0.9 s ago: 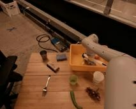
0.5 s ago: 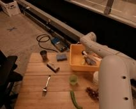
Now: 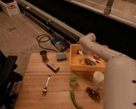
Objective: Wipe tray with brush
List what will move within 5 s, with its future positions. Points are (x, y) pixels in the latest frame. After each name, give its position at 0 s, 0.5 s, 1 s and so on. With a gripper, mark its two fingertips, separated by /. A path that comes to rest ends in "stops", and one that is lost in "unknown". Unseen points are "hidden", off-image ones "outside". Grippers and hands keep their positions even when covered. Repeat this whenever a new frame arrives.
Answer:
white dish brush with black bristles: (88, 57) (86, 60) (86, 59) (87, 58) (88, 57) (89, 59) (92, 59) (90, 56) (86, 57) (88, 60) (91, 58)
robot's right gripper: (86, 58)/(86, 57) (85, 62)/(85, 61) (89, 61)/(89, 60) (88, 56)/(88, 55) (85, 58)/(86, 57) (85, 60)/(85, 60) (91, 60)/(91, 60) (89, 56)/(89, 56) (83, 57)/(83, 57) (84, 62)/(85, 61) (89, 58)/(90, 58)

